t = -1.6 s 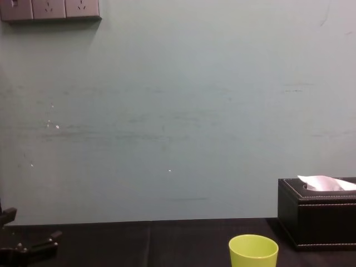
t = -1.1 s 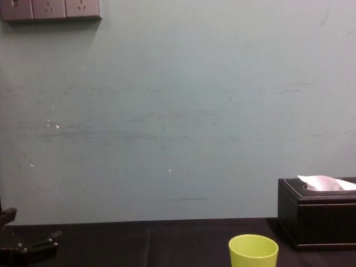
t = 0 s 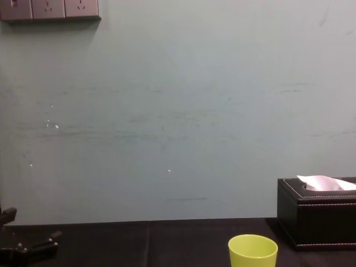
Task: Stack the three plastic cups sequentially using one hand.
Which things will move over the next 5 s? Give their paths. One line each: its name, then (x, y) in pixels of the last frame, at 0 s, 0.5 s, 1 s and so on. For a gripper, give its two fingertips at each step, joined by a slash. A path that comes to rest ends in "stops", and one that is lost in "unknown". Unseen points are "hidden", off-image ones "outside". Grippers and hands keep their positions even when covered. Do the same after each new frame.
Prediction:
purple plastic cup: hidden hidden hidden (323, 231) (281, 205) (269, 208) (257, 211) (250, 215) (252, 221) (252, 240) (253, 261)
right gripper: outside outside outside (307, 223)/(334, 208) (261, 193)/(289, 181) (249, 197)/(277, 185) (237, 201)/(264, 189) (231, 206)/(257, 193) (233, 211)/(259, 199) (232, 215)/(260, 201) (230, 219)/(261, 202)

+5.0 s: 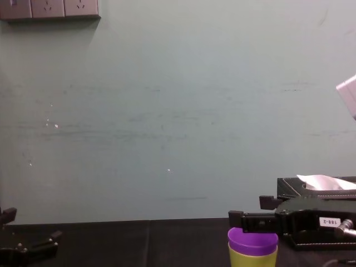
right gripper: (230, 219)/(261, 202) (241, 211)/(271, 195) (267, 218)/(294, 200) (313, 248)/(345, 229) outside outside outside outside outside outside outside

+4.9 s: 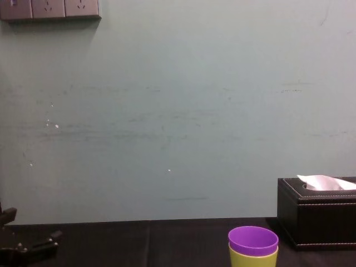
blue plastic cup: hidden hidden (264, 258) (275, 221) (268, 209) (260, 197) (259, 206) (257, 214) (256, 220) (255, 228) (253, 254)
right gripper: outside outside outside (264, 218)/(284, 199) (256, 204)/(276, 188) (248, 190)/(268, 177) (246, 199)/(266, 186) (245, 209)/(264, 195) (243, 215)/(263, 201) (242, 217)/(263, 202) (241, 218)/(265, 199)

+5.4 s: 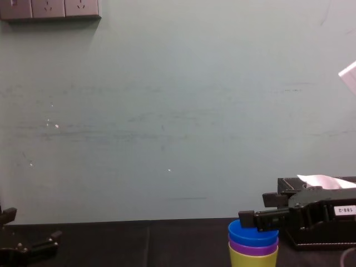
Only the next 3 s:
right gripper: (240, 219)/(264, 200) (273, 204)/(297, 189) (315, 215)/(341, 201) (325, 221)/(352, 207) stops

